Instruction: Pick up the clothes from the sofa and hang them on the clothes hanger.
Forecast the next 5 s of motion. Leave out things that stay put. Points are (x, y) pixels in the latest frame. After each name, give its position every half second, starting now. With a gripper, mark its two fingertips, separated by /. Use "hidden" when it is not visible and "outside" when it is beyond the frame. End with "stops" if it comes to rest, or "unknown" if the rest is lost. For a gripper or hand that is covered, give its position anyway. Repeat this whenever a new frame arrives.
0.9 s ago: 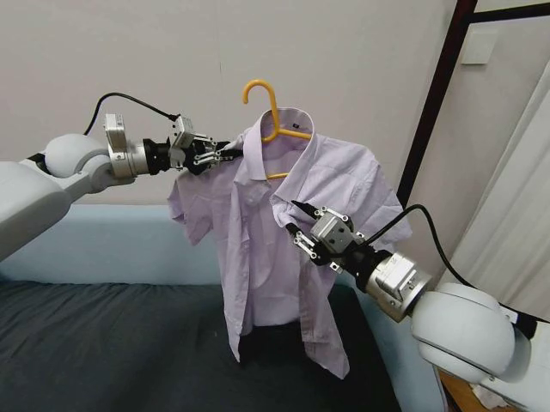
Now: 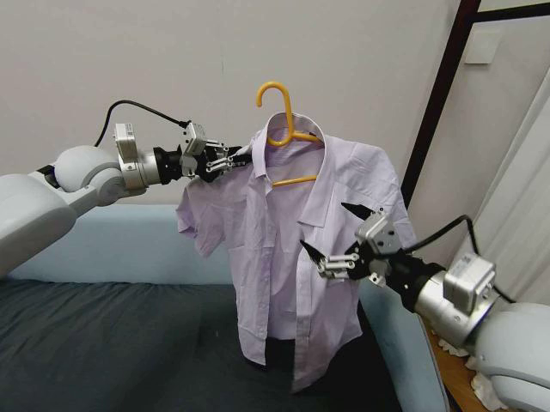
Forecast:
lavender shirt: (294, 233) (285, 233) (327, 268) (342, 282) (345, 290) (354, 287) (367, 281) (380, 272) (381, 274) (380, 276) (387, 277)
yellow clothes hanger: (290, 148) (283, 160) (320, 185) (320, 191) (320, 194) (326, 185) (354, 177) (372, 168) (375, 170) (375, 173) (390, 173)
robot's left gripper: (254, 153)/(255, 155) (250, 165)/(251, 168) (282, 183)/(283, 186) (280, 190)/(280, 193) (282, 189)/(282, 193) (276, 175)/(278, 186) (253, 140)/(269, 172) (284, 172)/(317, 194) (313, 178)/(337, 190) (324, 187)/(327, 189) (340, 172)/(340, 172)
robot's right gripper: (343, 211)/(307, 247) (362, 189)/(324, 226) (397, 167)/(366, 209) (387, 202)/(372, 229) (374, 218)/(372, 221) (373, 212)/(371, 215) (391, 202)/(388, 203) (402, 193)/(399, 194) (404, 196)/(400, 197) (401, 201)/(397, 202) (401, 200)/(398, 201)

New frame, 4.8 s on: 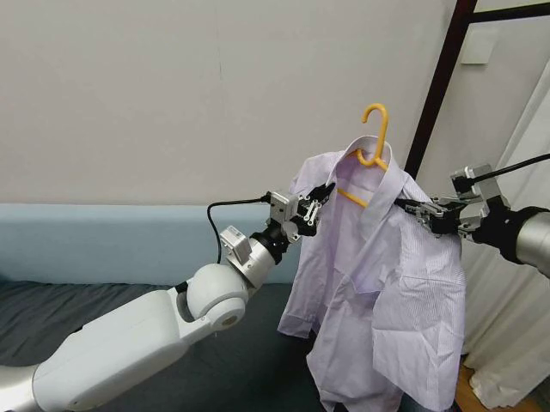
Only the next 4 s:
lavender shirt: (379, 276) (398, 278) (417, 280) (436, 282) (430, 209) (442, 170) (440, 180) (434, 176) (446, 163)
yellow clothes hanger: (376, 173) (412, 175) (449, 177) (486, 179) (465, 98) (491, 53) (493, 61) (474, 65) (480, 69)
robot's left gripper: (331, 183)/(331, 183) (330, 199)/(331, 199) (295, 227)/(318, 236) (229, 247)/(267, 254) (221, 272)/(259, 277) (216, 268)/(255, 274) (212, 266)/(253, 271) (209, 268)/(249, 273) (176, 302)/(216, 300)
robot's right gripper: (404, 199)/(401, 200) (401, 198)/(398, 199) (414, 185)/(411, 185) (513, 186)/(509, 187) (481, 99)/(477, 101) (503, 54)/(499, 55) (494, 79)/(490, 79) (477, 68)/(455, 74) (476, 129)/(422, 148)

